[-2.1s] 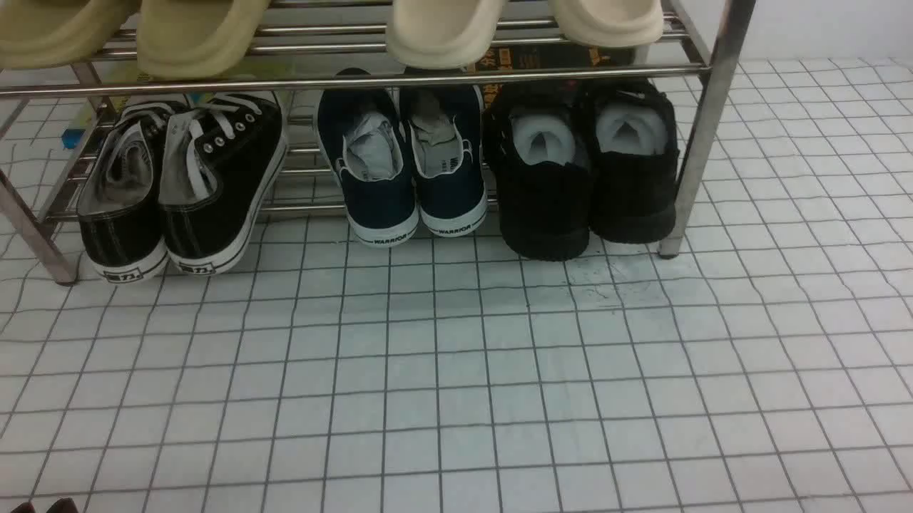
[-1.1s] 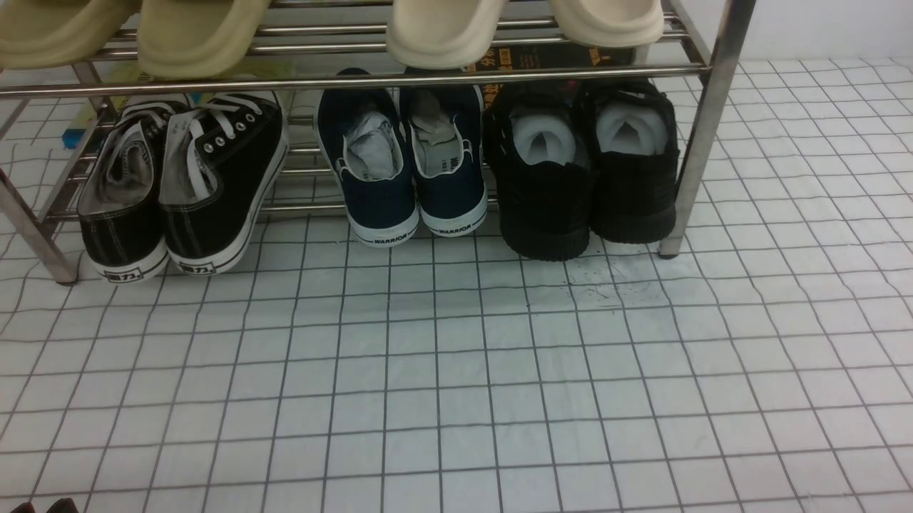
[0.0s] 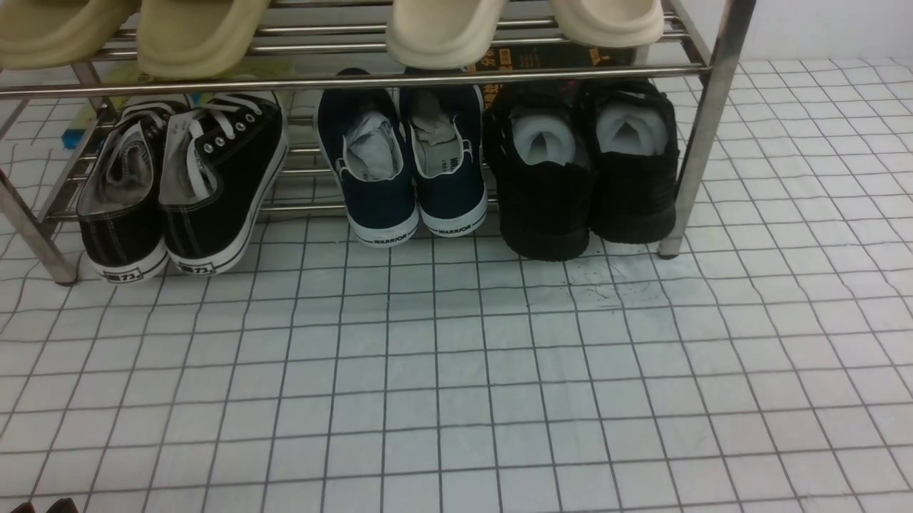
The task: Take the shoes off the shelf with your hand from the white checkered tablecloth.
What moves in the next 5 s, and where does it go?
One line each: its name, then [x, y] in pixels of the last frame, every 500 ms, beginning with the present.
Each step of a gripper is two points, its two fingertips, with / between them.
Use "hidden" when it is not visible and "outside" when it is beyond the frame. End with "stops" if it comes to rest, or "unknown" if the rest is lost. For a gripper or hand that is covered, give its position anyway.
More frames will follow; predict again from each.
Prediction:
black knit sneaker: [539, 168] [539, 168] [539, 168] [539, 168] [540, 169] [550, 173] [595, 181] [610, 182] [623, 195] [626, 256] [608, 340]
black knit sneaker: [628, 158] [628, 158] [628, 158] [628, 158] [628, 158] [630, 164] [641, 194] [641, 199] [640, 203] [629, 208] [622, 211]
navy slip-on shoe: [368, 158] [368, 158] [368, 158] [368, 158] [368, 158] [365, 161] [351, 177] stops
navy slip-on shoe: [444, 152] [444, 152] [444, 152] [444, 152] [444, 152] [441, 161] [427, 204] [428, 209] [434, 216] [456, 229] [469, 237]
robot's right gripper: outside [768, 353]/[771, 352] [549, 213]/[575, 203] [501, 177]/[547, 147] [499, 204]/[540, 171] [529, 193]/[531, 191] [587, 164]/[589, 162] [613, 189]/[616, 187] [635, 162]/[637, 160] [649, 217]/[652, 215] [568, 384]/[570, 381]

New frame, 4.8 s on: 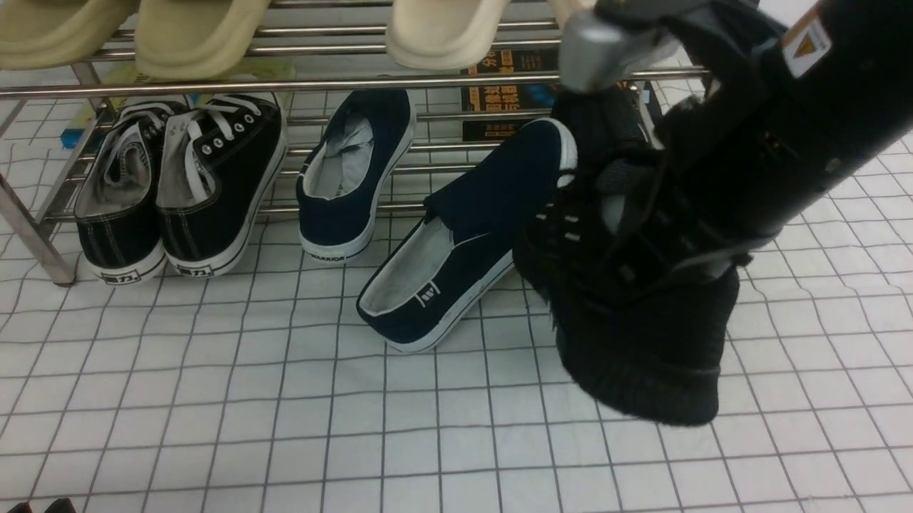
black knit sneaker: [628, 294] [578, 410] [565, 392] [521, 399] [509, 410] stops
black knit sneaker: [622, 211] [622, 211] [622, 211] [622, 211] [622, 211] [622, 211] [658, 231] [696, 235] [745, 220] [763, 347] [733, 408]
navy slip-on shoe: [469, 237] [469, 237] [469, 237] [469, 237] [469, 237] [469, 237] [475, 242] [478, 246] [492, 253] [499, 256] [499, 256]
robot's right gripper: [607, 289]/[609, 286] [553, 414]/[556, 410] [538, 393]/[541, 390] [490, 401]/[498, 393] [503, 342]/[553, 308] [571, 284]/[618, 264] [625, 268]/[626, 267] [676, 222]/[679, 221] [751, 182]/[754, 181] [772, 370]/[775, 369] [709, 419]/[713, 418]

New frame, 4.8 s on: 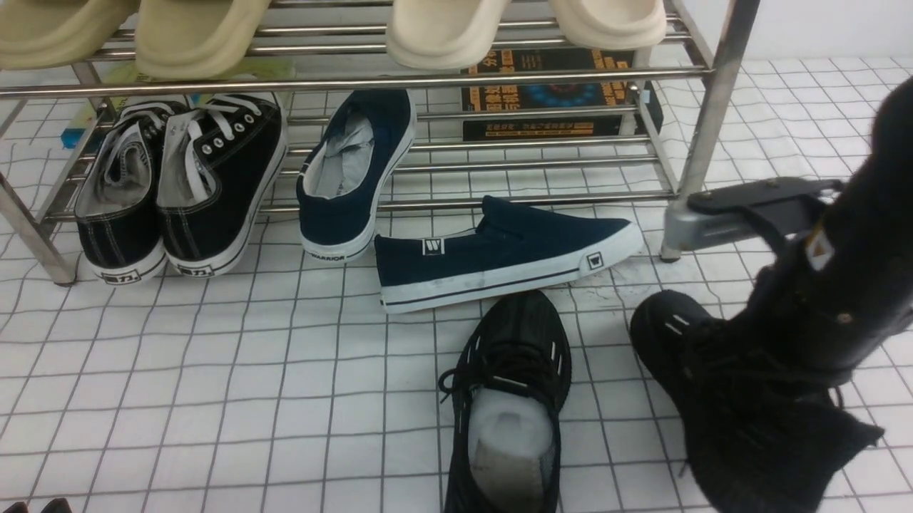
black knit sneaker: [749, 410] [701, 403] [654, 396] [644, 395] stops
robot's right gripper: [743, 407]/[747, 406] [671, 383]/[675, 381] [622, 442]/[627, 440] [581, 431]/[620, 412] [714, 310]/[717, 308] [840, 324]/[840, 323] [838, 390]/[839, 388] outside outside outside outside

